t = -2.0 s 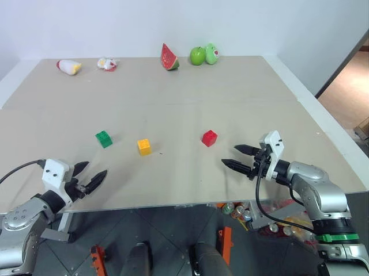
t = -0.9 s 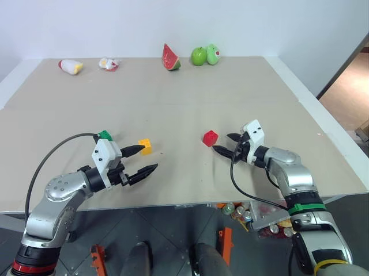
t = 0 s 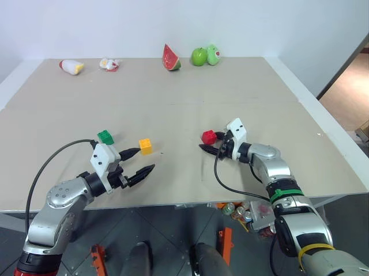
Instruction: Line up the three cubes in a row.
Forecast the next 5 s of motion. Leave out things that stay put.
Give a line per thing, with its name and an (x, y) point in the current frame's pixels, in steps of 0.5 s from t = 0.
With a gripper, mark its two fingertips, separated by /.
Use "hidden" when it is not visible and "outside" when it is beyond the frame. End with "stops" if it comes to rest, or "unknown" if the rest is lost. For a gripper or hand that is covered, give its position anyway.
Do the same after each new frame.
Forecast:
red cube: (210, 138) (212, 138) (204, 152) (193, 164) (194, 163) (198, 165) stops
left gripper: (141, 150)/(155, 164) (141, 149)/(155, 164) (135, 158)/(146, 177) (125, 162)/(136, 180) (127, 158)/(137, 177) (128, 156)/(138, 175) (125, 161)/(137, 178) (80, 147)/(98, 152) (83, 147)/(100, 152) (89, 140)/(105, 146) (92, 137)/(106, 143)
right gripper: (212, 133)/(199, 145) (213, 137)/(205, 144) (205, 150)/(199, 161) (194, 160)/(190, 173) (195, 159)/(191, 172) (192, 156)/(193, 177) (224, 136)/(227, 160) (198, 139)/(198, 166) (181, 140)/(179, 166) (179, 139)/(177, 166) (179, 138)/(176, 165)

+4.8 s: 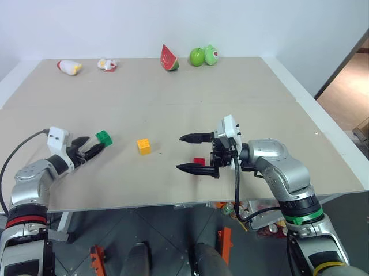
green cube: (104, 139) (104, 138) (105, 138) (112, 128) (147, 140) (171, 159) (171, 160) (165, 168) stops
left gripper: (90, 137)/(105, 143) (95, 136)/(108, 142) (101, 136)/(112, 141) (110, 127)/(120, 132) (146, 138)/(154, 146) (170, 155)/(177, 166) (170, 156)/(176, 167) (164, 164)/(170, 175) (162, 162)/(167, 176) (159, 159)/(164, 177) (147, 159)/(152, 178)
right gripper: (179, 139)/(176, 166) (180, 136)/(175, 162) (181, 132)/(175, 158) (193, 125)/(186, 150) (214, 119)/(204, 141) (224, 121)/(214, 141) (234, 142)/(226, 162) (231, 142)/(222, 161) (230, 142)/(221, 161) (230, 142)/(221, 161) (227, 139)/(219, 159)

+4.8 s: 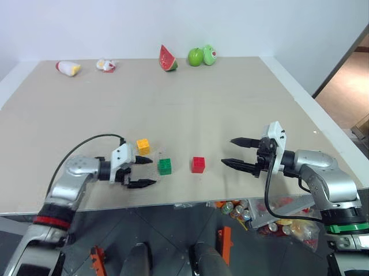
yellow cube: (144, 147) (144, 147) (144, 147) (144, 147) (144, 147) (142, 152) (140, 160) (137, 167) (137, 165) (136, 168) (134, 166)
left gripper: (153, 161)/(157, 181) (137, 156)/(145, 173) (120, 152)/(133, 164) (131, 143)/(143, 155) (137, 141)/(147, 153) (138, 147)/(146, 158) (138, 158)/(143, 167) (136, 165)/(141, 174) (134, 163)/(140, 172) (135, 165)/(140, 177) (134, 159)/(140, 178)
right gripper: (229, 141)/(221, 160) (223, 136)/(215, 157) (217, 131)/(210, 153) (216, 130)/(209, 153) (216, 129)/(209, 152) (217, 129)/(209, 152) (218, 128)/(210, 151) (220, 128)/(212, 150) (220, 132)/(212, 155) (219, 139)/(213, 162) (219, 137)/(212, 161)

